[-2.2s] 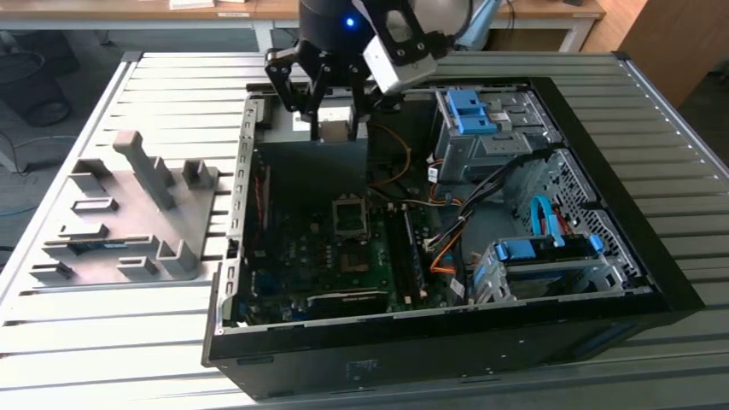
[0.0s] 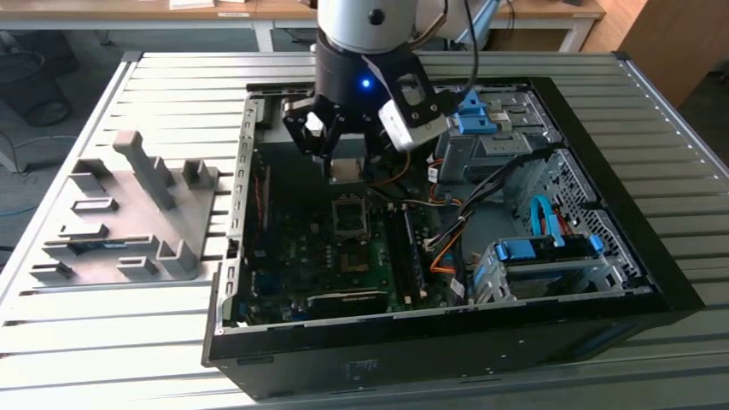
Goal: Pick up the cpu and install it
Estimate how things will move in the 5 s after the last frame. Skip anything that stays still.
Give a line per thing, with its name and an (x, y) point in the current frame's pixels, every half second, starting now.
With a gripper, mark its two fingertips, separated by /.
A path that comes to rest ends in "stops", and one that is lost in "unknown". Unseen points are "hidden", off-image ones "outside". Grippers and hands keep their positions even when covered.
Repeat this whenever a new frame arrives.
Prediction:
square silver CPU: (345, 170) (345, 174) (345, 177) (345, 181) (345, 185) (346, 189) (347, 192) (349, 197) (351, 203) stops
gripper: (363, 174)/(332, 175) (363, 179)/(332, 181) (363, 183)/(333, 184) (363, 186)/(333, 188) (363, 190)/(333, 191) (363, 194)/(334, 195) (363, 197)/(334, 199) (365, 199)/(337, 200) (367, 207)/(338, 208) stops

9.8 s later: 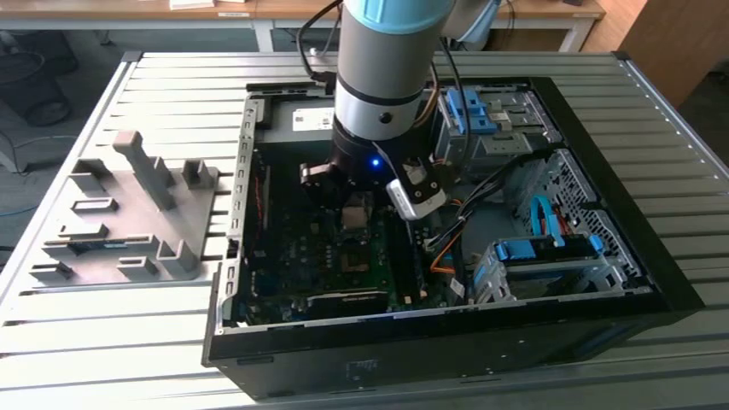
square silver CPU: (354, 216) (354, 220) (354, 226) (354, 233) (355, 238) (355, 243) (355, 247) (355, 249) stops
gripper: (371, 220)/(344, 222) (371, 224)/(344, 225) (372, 228)/(344, 230) (372, 237)/(344, 239) (372, 243)/(345, 245) (372, 247)/(345, 249) (373, 250)/(345, 251) (373, 253)/(346, 254) stops

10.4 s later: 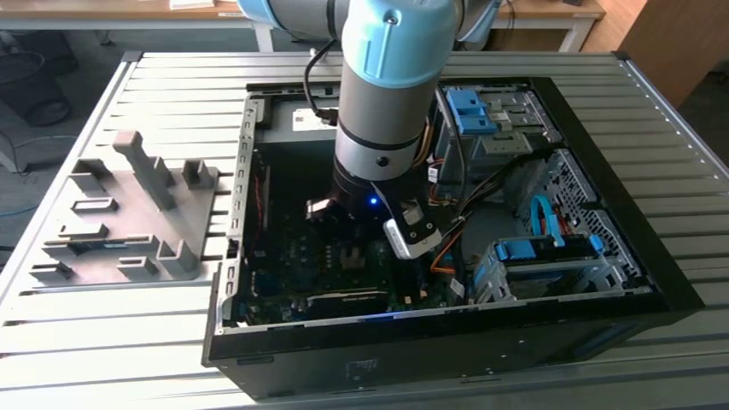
gripper: (367, 252)/(350, 252) (359, 252)/(358, 252) (359, 252)/(359, 252) (359, 252)/(359, 252) (367, 251)/(367, 251) (368, 244)/(367, 244) (368, 236)/(368, 236) (368, 228)/(368, 228) (369, 228)/(369, 228) (379, 228)/(379, 228) (379, 228)/(379, 228)

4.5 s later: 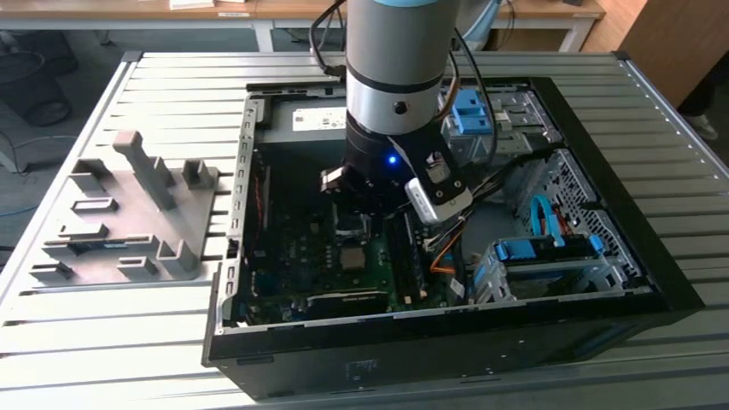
gripper: (379, 228)/(379, 228) (379, 228)/(379, 228) (380, 228)/(380, 228) (381, 228)/(380, 228) (381, 228)/(381, 228) (381, 228)/(381, 228) (381, 219)/(381, 219) (380, 210)/(380, 210) stops

